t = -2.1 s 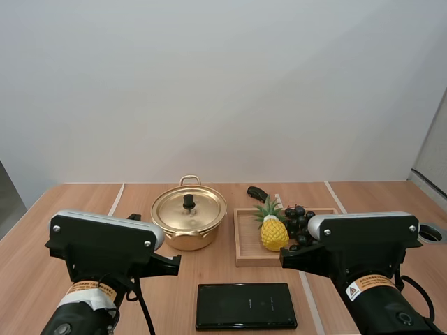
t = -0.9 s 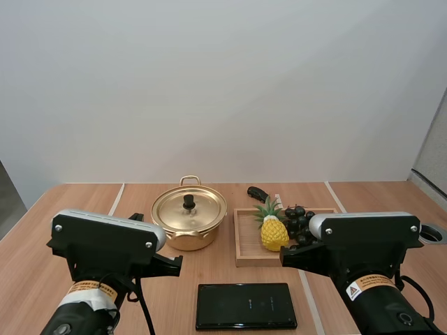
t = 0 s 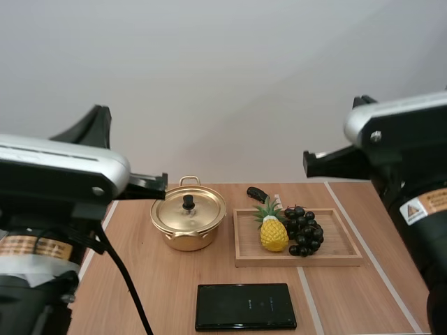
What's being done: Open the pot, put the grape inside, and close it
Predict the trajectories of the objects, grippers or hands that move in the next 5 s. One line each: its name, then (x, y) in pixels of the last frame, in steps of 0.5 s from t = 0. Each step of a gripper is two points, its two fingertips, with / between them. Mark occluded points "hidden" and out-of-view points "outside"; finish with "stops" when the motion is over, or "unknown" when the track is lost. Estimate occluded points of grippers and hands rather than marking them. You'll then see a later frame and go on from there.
robot's left gripper: (103, 110)/(103, 110) outside outside (141, 53)/(141, 53) (150, 89)/(150, 89) (153, 121)/(153, 121) (139, 129)/(170, 133) (146, 122)/(181, 130) (160, 145)/(190, 155) (164, 171)/(191, 182) (175, 183)/(199, 194)
robot's right gripper: (363, 101)/(363, 101) outside outside (334, 49)/(334, 49) (323, 94)/(323, 94) (320, 150)/(320, 150) (318, 150)/(337, 148) (309, 151)/(347, 146) stops

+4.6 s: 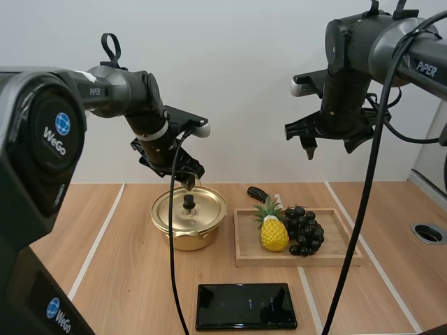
gold pot lid with black knob: (189, 208) (189, 208) (189, 208) (189, 208) (187, 187) (178, 126) (144, 46) (108, 0) hidden hidden hidden
robot's left gripper: (165, 172)/(191, 184) (176, 184)/(200, 195) (177, 191)/(200, 202) (184, 198)/(193, 202) (183, 180)/(192, 184) (174, 122)/(185, 126) (129, 10)/(147, 13) outside outside outside outside
robot's right gripper: (309, 152)/(347, 146) (309, 152)/(347, 146) (309, 152)/(347, 146) (309, 152)/(347, 146) (309, 152)/(347, 146) (305, 152)/(342, 147) (302, 152)/(339, 148) (301, 162)/(338, 157) (296, 190)/(329, 186) (287, 210)/(319, 208) (285, 225)/(316, 223)

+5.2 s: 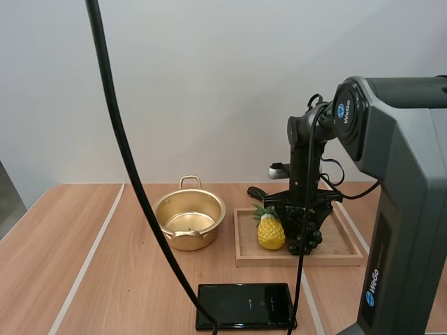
bunch of dark grapes: (302, 230) (304, 205) (306, 180) (312, 119) (272, 95) (221, 105) (186, 143) (181, 175) (186, 201) (190, 211) (191, 216)
robot's right gripper: (284, 229)/(315, 226) (294, 228)/(312, 227) (302, 185)/(319, 185) (311, 110)/(330, 110) (271, 95)/(287, 92) (220, 93)/(233, 88) (181, 147)/(192, 137) (180, 177)/(191, 167) (184, 199)/(194, 189) (193, 214)/(202, 204) (195, 223)/(203, 213)

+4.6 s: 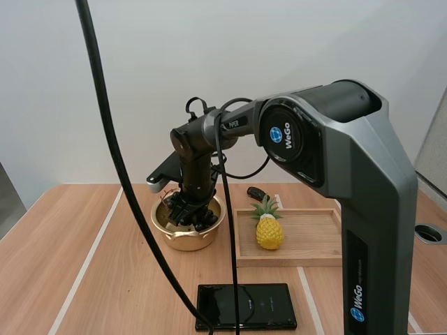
robot's left gripper: outside outside outside outside outside outside outside outside outside outside (139, 75)/(155, 78)
robot's right gripper: (194, 217)/(203, 207) (195, 223)/(203, 213) (195, 226)/(203, 216) (192, 229)/(208, 213) (188, 223)/(210, 203) (177, 157)/(203, 139) (238, 59)/(272, 51) (298, 22)/(340, 21) (335, 0)/(336, 0) outside outside

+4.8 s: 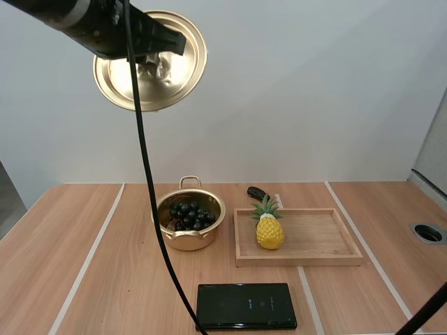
gold pot lid with black knob: (150, 61) (162, 118) (172, 158) (178, 172) (185, 186) (187, 196) (186, 203) (186, 208) stops
robot's left gripper: (137, 48)/(154, 52) (149, 116)/(164, 120) (170, 153)/(182, 157) (174, 176)/(185, 179) (181, 175)/(191, 178) (179, 190)/(188, 193) (178, 197)/(188, 200) (188, 197)/(196, 202) (182, 194)/(191, 200) (185, 198)/(194, 203) (185, 200)/(194, 205)

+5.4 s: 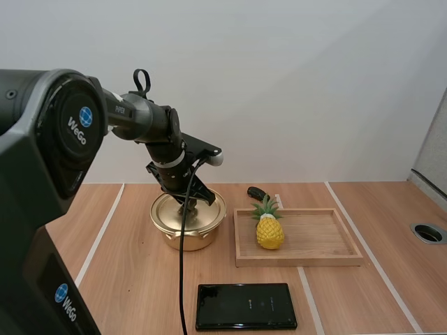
robot's left gripper: (184, 200)/(193, 205) (180, 202)/(194, 209) (174, 203)/(200, 215) (174, 132)/(202, 143) (165, 28)/(184, 33) outside outside (81, 23)/(81, 23) (40, 1)/(40, 1) (84, 76)/(84, 76) (124, 160)/(124, 160)
robot's right gripper: outside outside outside outside outside outside outside (372, 27)/(372, 27) (426, 10)/(427, 10) (392, 64)/(392, 64) (345, 176)/(345, 176)

